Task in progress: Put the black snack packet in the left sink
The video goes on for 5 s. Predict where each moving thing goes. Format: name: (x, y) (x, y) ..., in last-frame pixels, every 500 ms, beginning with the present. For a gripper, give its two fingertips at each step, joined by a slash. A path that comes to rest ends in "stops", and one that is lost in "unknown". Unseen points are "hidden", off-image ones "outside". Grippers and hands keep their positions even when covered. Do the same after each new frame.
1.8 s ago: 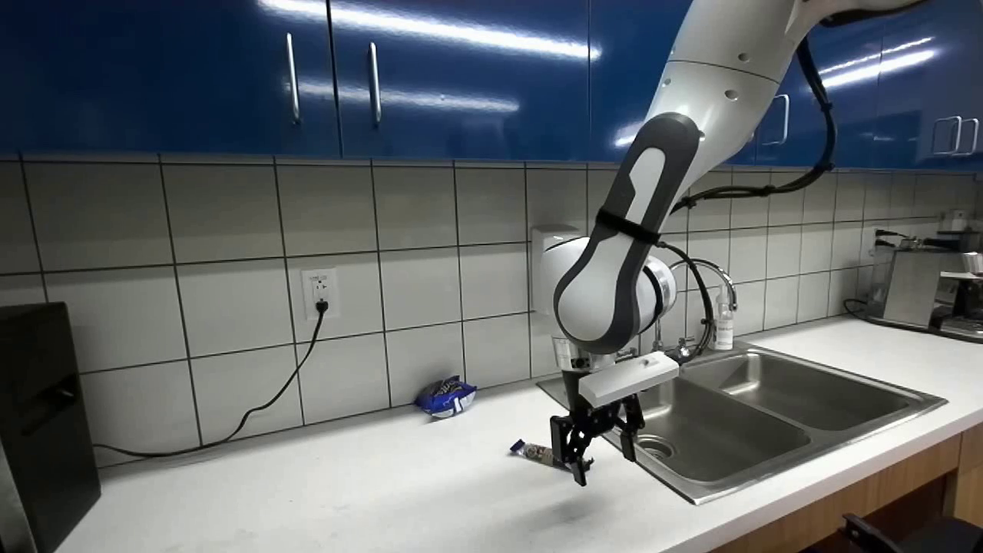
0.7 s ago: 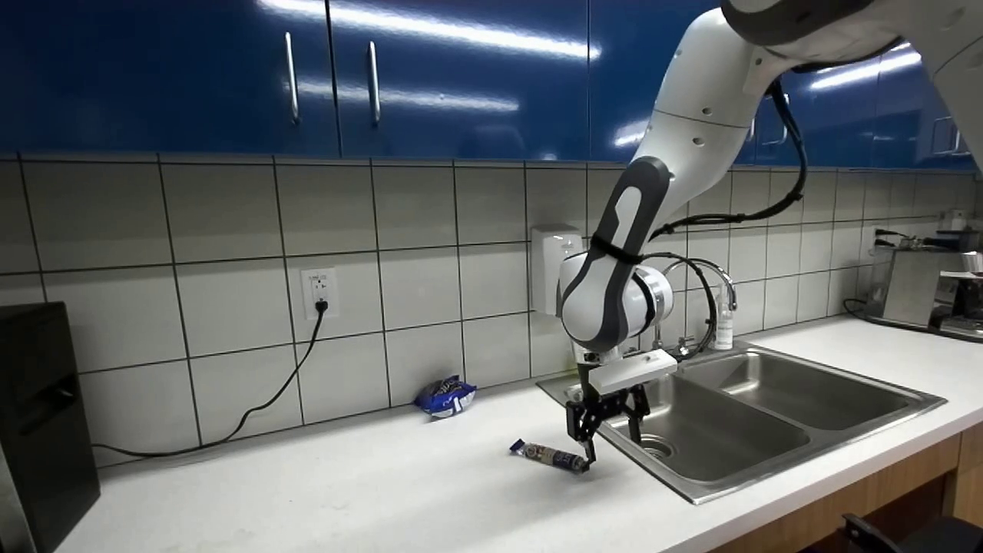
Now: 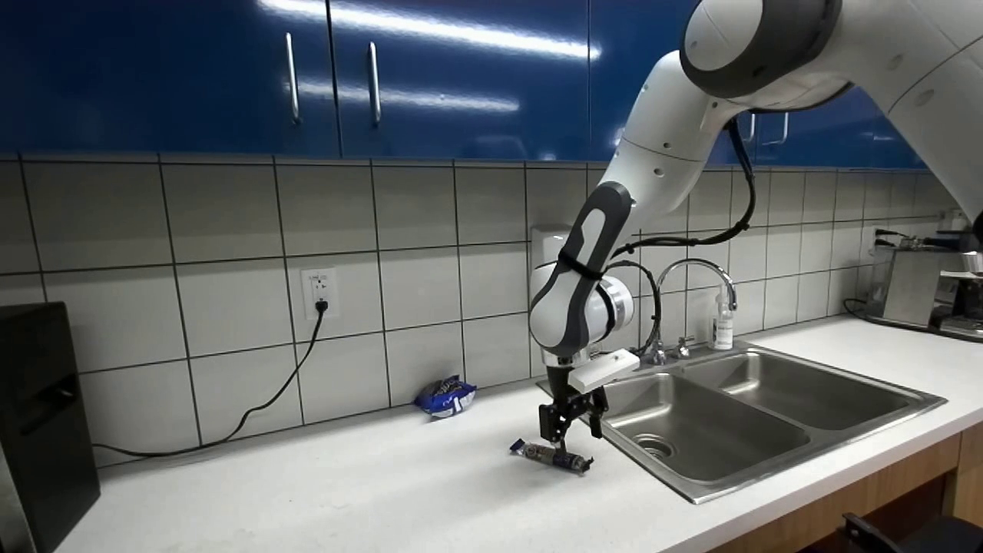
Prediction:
black snack packet: (551, 456) (551, 456) (551, 456) (551, 456) (551, 456) (551, 456) (551, 456) (551, 456) (551, 454) (550, 443) (554, 428)
gripper: (595, 436)/(565, 457) (591, 437)/(568, 460) (585, 435)/(568, 460) (578, 439)/(561, 465) (575, 439)/(558, 465) (574, 442)/(558, 467) (574, 444)/(558, 469) (571, 456)/(564, 467) (570, 457)/(564, 466) (567, 447)/(560, 456) (568, 429)/(561, 437)

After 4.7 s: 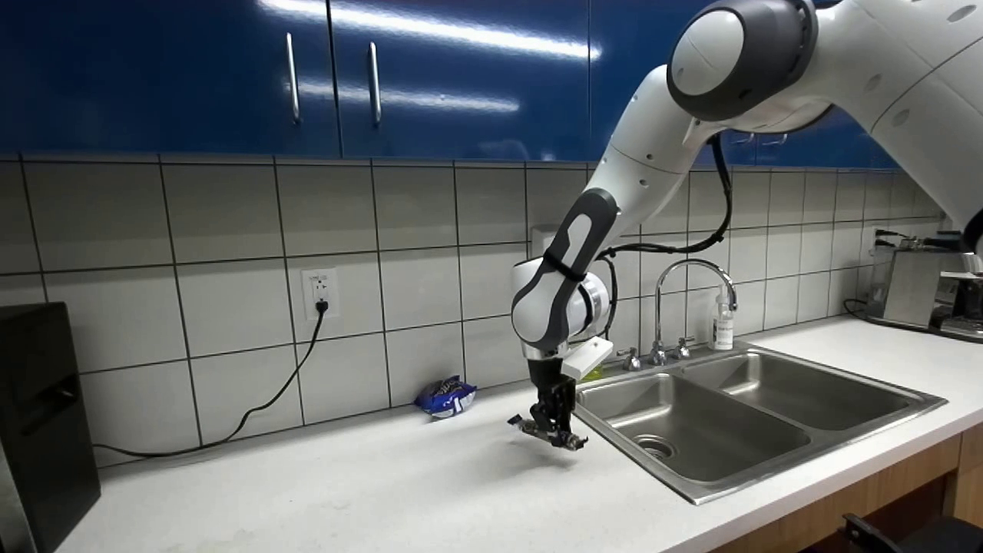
black snack packet: (548, 433) (558, 423) (597, 419) (648, 417) (686, 406) (693, 398) (694, 415) (693, 433) (694, 451) (691, 461) (685, 465)
gripper: (565, 436)/(559, 445) (576, 426)/(569, 435) (615, 424)/(606, 432) (667, 425)/(656, 432) (706, 413)/(694, 418) (713, 405)/(701, 409) (712, 422)/(700, 426) (712, 442)/(700, 446) (713, 460)/(701, 464) (712, 469)/(700, 473) (712, 476)/(700, 481)

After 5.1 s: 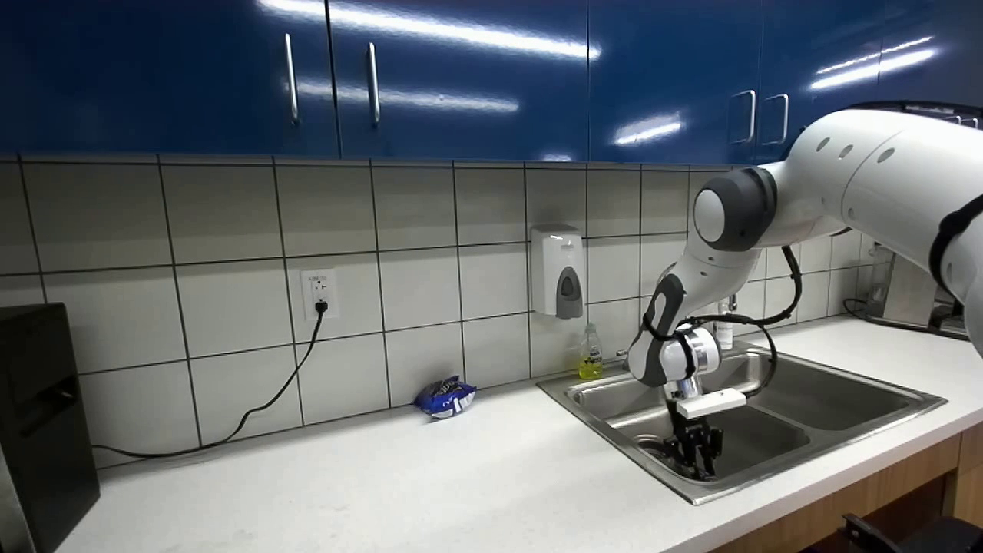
gripper: (712, 478)/(700, 482) (715, 476)/(695, 484) (709, 458)/(677, 469) (711, 431)/(676, 444) (713, 408)/(675, 423) (699, 418)/(661, 439) (686, 432)/(647, 457) stops

